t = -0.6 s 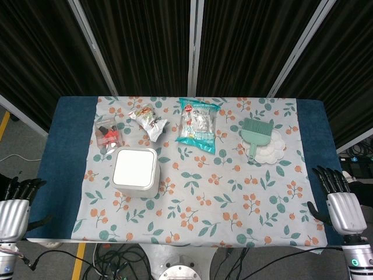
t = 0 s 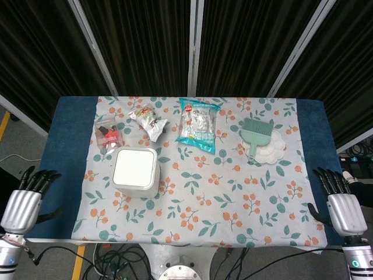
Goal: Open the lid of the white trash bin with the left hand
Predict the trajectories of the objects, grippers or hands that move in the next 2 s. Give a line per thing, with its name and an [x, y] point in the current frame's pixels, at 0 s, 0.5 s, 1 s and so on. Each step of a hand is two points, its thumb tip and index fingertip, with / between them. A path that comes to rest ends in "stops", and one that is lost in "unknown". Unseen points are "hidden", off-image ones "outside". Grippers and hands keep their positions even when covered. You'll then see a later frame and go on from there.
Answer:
white trash bin lid: [134, 168] [134, 168] [139, 167] [132, 156] [134, 148]
left hand: [63, 209]/[61, 174] [110, 206]/[124, 176] [122, 210]/[139, 182] [101, 191]/[107, 157] [49, 204]/[45, 169]

